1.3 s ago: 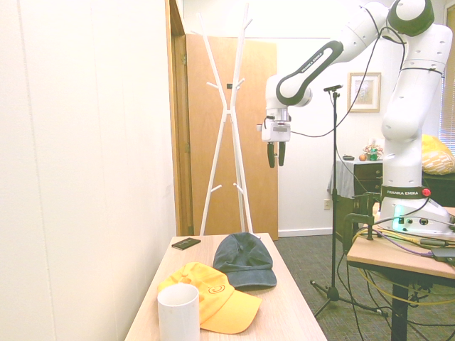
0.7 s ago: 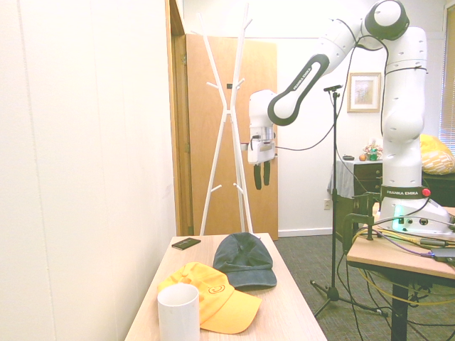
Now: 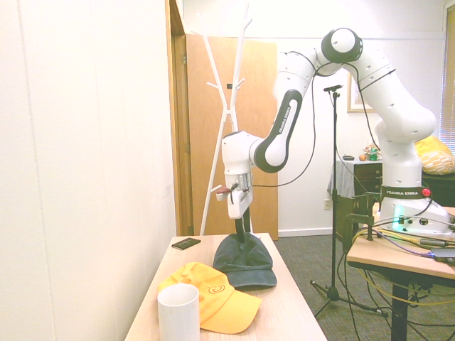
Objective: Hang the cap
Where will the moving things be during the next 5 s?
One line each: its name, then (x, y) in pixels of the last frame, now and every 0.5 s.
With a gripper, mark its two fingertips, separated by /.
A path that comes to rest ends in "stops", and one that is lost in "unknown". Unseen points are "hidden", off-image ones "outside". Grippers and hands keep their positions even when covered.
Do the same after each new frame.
dark baseball cap: (244, 261) (242, 259) (240, 256) (233, 232) (226, 208) (220, 165) (219, 102) (232, 80) (246, 99) (246, 105) (243, 110)
robot gripper: (242, 242)/(248, 235) (240, 245)/(244, 240) (237, 247)/(240, 245) (231, 219)/(234, 217) (225, 190)/(227, 188) (220, 146)/(221, 145) (218, 87)/(219, 87) (230, 66)/(232, 67) (244, 87)/(245, 87) (245, 92)/(246, 92) (244, 94)/(249, 94)

